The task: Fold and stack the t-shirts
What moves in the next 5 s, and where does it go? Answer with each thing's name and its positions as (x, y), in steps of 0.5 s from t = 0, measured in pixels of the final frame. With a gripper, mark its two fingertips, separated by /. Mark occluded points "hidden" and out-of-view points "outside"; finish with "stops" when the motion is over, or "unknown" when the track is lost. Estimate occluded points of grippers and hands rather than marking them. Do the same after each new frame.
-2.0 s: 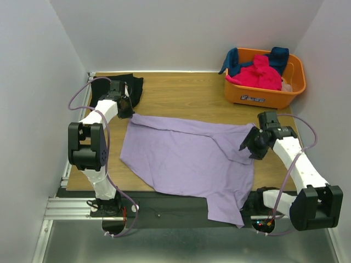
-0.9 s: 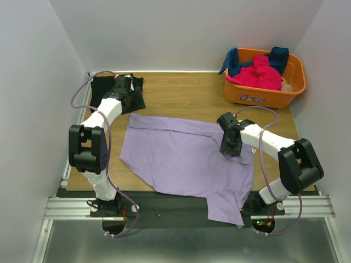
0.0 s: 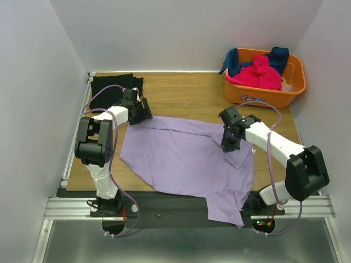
robot's right gripper: (224, 151)/(225, 151) (235, 148)/(241, 149) (217, 145)/(224, 145) (218, 153)/(225, 153) (220, 155)/(227, 155) (222, 152)/(225, 153) (221, 152)/(225, 153) (222, 153)/(223, 153) (218, 145)/(218, 145) (222, 151)/(234, 154) (232, 163)/(243, 168)

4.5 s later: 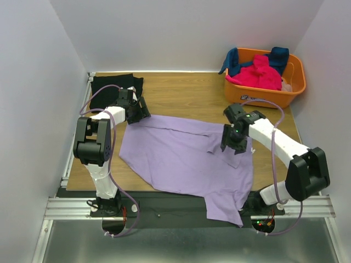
robot's right gripper: (223, 151)/(234, 154) (232, 163)/(243, 168) (235, 160)/(239, 162) (238, 160)/(238, 160) (246, 164)/(246, 164) (242, 134)/(255, 141) (251, 119)/(261, 124) (250, 116)/(259, 120) (249, 127)/(258, 130) (253, 127)/(253, 128) (258, 127)/(258, 127)

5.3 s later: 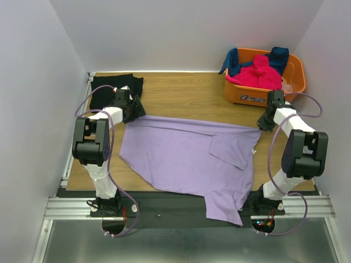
lavender t-shirt: (193, 161) (192, 161) (191, 160) (191, 160) (192, 152) (192, 145) stops
robot's left gripper: (133, 119)/(145, 114) (132, 119)/(144, 114) (127, 115)/(140, 109) (130, 119)/(143, 113) (133, 118)/(146, 112) (133, 110)/(146, 104) (129, 110)/(142, 104) (128, 114)/(141, 108) stops
robot's right gripper: (262, 129)/(262, 129) (267, 124)/(272, 128) (249, 121)/(257, 126) (231, 133)/(240, 138) (230, 127)/(240, 132) (229, 118)/(240, 123) (230, 121)/(242, 127) (233, 136)/(246, 142) (231, 141)/(243, 147) (235, 143)/(238, 144) (238, 148)/(238, 148)

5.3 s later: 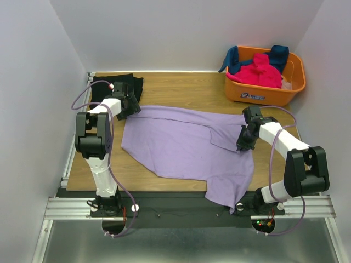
robot's left gripper: (126, 117)/(138, 112) (128, 116)/(136, 112) (123, 113)/(133, 108) (125, 113)/(135, 109) (128, 114)/(134, 111) (130, 113)/(133, 112) (132, 114)/(132, 114) (130, 115)/(130, 115) (126, 116)/(126, 116) (127, 119)/(127, 119) (119, 110)/(131, 105)
robot's right gripper: (238, 150)/(238, 150) (238, 149)/(238, 149) (238, 150)/(238, 150) (237, 150)/(238, 150) (237, 150)/(238, 150) (237, 150)/(238, 150) (238, 149)/(238, 149) (239, 150)/(239, 150) (242, 152)/(242, 152) (241, 155)/(244, 156) (242, 131)/(255, 138)

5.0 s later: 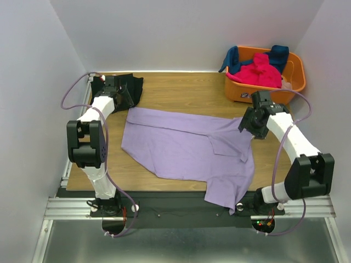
lavender t-shirt: (192, 150) (192, 150) (192, 150) (193, 150) (194, 150) (195, 150) (195, 150) (195, 148) (196, 141) (197, 138) (197, 138)
robot's left gripper: (119, 110)/(131, 105) (132, 108)/(142, 102) (138, 106)/(147, 100) (137, 108)/(146, 102) (133, 109)/(143, 103) (132, 95)/(143, 89) (142, 118)/(153, 113) (144, 115)/(154, 110) (146, 105)/(156, 101) (141, 103)/(153, 99) (146, 124)/(154, 123)
robot's right gripper: (242, 131)/(255, 137) (248, 124)/(256, 128) (247, 121)/(254, 125) (250, 125)/(256, 129) (251, 125)/(259, 130) (247, 111)/(259, 118) (231, 131)/(243, 136) (229, 132)/(241, 138) (229, 122)/(240, 128) (229, 119)/(241, 125) (230, 126)/(242, 132)

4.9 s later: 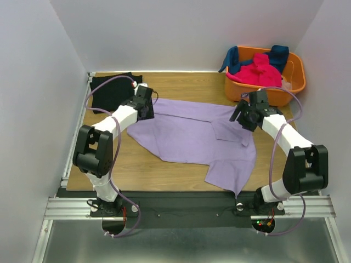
lavender t-shirt: (197, 138) (197, 138) (197, 138) (197, 138) (197, 138) (198, 137) (199, 137) (199, 135) (199, 132) stops
robot's left gripper: (141, 116)/(150, 115) (150, 132)/(158, 131) (151, 133)/(156, 132) (150, 133)/(155, 132) (151, 133)/(153, 132) (150, 129)/(150, 129) (144, 123)/(144, 123) (139, 121)/(139, 121) (135, 121)/(135, 121) (134, 115)/(134, 115) (135, 115)/(135, 115)
robot's right gripper: (230, 120)/(243, 127) (229, 131)/(241, 138) (229, 135)/(241, 141) (228, 136)/(240, 142) (228, 136)/(240, 142) (228, 139)/(240, 145) (230, 151)/(242, 157) (230, 151)/(243, 158) (228, 140)/(240, 147) (229, 150)/(243, 157) (225, 176)/(238, 183)

